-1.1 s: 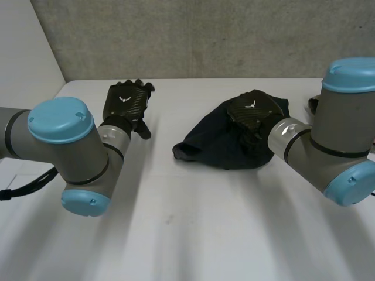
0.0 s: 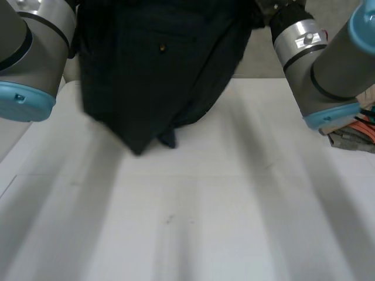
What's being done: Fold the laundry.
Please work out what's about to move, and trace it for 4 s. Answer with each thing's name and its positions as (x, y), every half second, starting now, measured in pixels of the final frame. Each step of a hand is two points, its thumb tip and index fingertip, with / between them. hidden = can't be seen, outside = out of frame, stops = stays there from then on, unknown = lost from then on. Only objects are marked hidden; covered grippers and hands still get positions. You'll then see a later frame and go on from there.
dark navy shorts: (158, 56) (207, 132) (214, 155) (212, 149) (196, 134) (176, 116) (170, 77) (183, 151) (200, 172)
left robot hand: outside (216, 128)/(217, 99) (144, 143)/(157, 99) (134, 158)/(141, 144) (119, 106)/(125, 94) (92, 67)/(100, 59) (82, 71)/(90, 67) (112, 174)/(121, 164) (134, 149)/(143, 134)
right robot hand: (253, 18)/(249, 3) (273, 103)/(262, 77) (288, 163)/(267, 120) (256, 169)/(247, 155) (274, 106)/(266, 98) (260, 88)/(250, 81) (233, 71)/(224, 63) (246, 183)/(236, 170) (262, 171)/(251, 155)

